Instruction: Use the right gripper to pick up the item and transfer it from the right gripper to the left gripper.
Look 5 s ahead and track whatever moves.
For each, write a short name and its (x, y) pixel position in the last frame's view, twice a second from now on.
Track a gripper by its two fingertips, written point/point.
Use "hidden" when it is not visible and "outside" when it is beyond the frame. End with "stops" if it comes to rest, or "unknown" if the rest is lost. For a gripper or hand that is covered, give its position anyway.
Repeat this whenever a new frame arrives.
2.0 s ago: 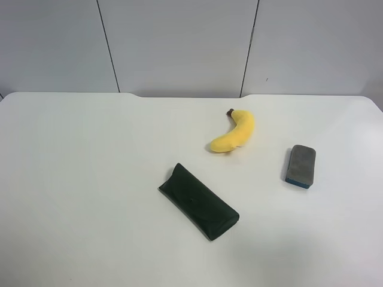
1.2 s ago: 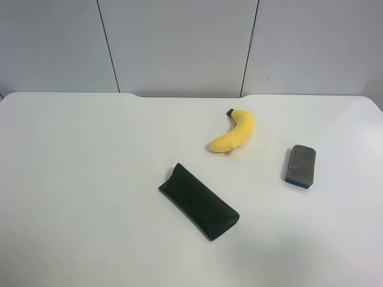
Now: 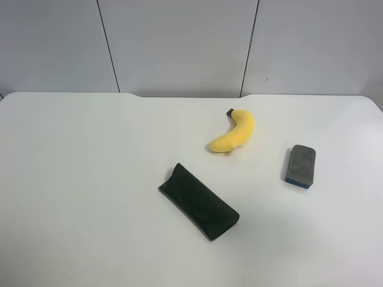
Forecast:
gray and blue board eraser: (300, 167) (300, 167) (300, 167) (300, 167) (300, 167) (300, 167) (300, 167) (300, 167) (304, 163) (310, 155) (316, 147)
right gripper: outside (343, 149)/(382, 163) (320, 156)/(365, 170) (297, 164)/(348, 176) (284, 167)/(334, 181) (279, 170)/(327, 184) (281, 171)/(322, 184) (284, 172)/(317, 183) (289, 169)/(318, 178) (296, 161)/(326, 170) (303, 154)/(334, 162)

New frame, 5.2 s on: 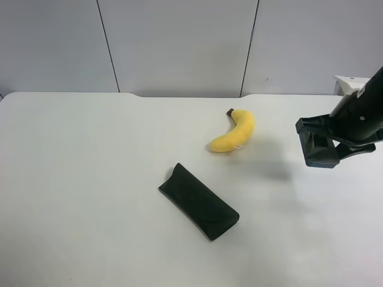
gray and blue board eraser: (318, 144) (279, 149) (224, 168) (181, 182) (144, 193) (118, 200) (106, 185) (95, 179) (91, 174) (88, 172) (92, 171)
left gripper: outside outside outside outside (78, 176)/(44, 197) (89, 169)/(55, 195) (89, 165)/(56, 192) (91, 158)/(61, 189) (90, 152)/(62, 179) (86, 155)/(62, 175) (82, 163)/(63, 173)
right gripper: (306, 151)/(336, 159) (270, 154)/(294, 163) (220, 174)/(234, 187) (184, 187)/(193, 207) (154, 196)/(158, 224) (133, 200)/(134, 233) (123, 185)/(120, 219) (113, 180)/(108, 214) (110, 176)/(101, 213) (106, 175)/(95, 215) (110, 172)/(92, 223)

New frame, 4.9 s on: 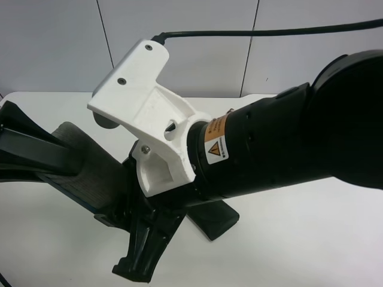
gray and blue board eraser: (90, 172) (101, 170) (101, 170) (101, 168) (102, 164) (102, 163) (102, 163) (103, 162) (102, 125) (107, 120) (92, 130)
left gripper: (81, 164)/(62, 174) (86, 157)/(65, 170) (86, 158)/(65, 170) (86, 157)/(65, 170) (87, 154)/(66, 167) (87, 153)/(66, 165) (87, 152)/(66, 165) (88, 151)/(67, 164) (91, 116)/(73, 131) (101, 113)/(87, 125) (89, 124)/(78, 134)
right gripper: (107, 175)/(95, 216) (121, 163)/(86, 243) (180, 170)/(148, 285) (328, 206)/(359, 286) outside outside outside outside outside outside outside

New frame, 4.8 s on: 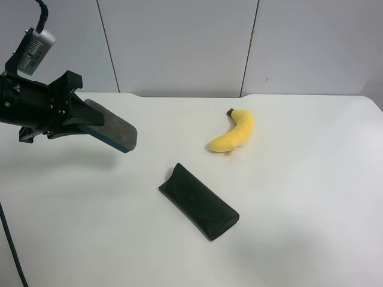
gray and blue board eraser: (107, 126) (77, 134) (76, 143) (76, 152) (77, 156) (79, 160) stops
left gripper: (104, 120)/(92, 130) (76, 129)/(65, 138) (78, 128)/(57, 145) (81, 127)/(50, 152) (79, 108)/(47, 137) (76, 85)/(44, 115) outside outside outside outside outside

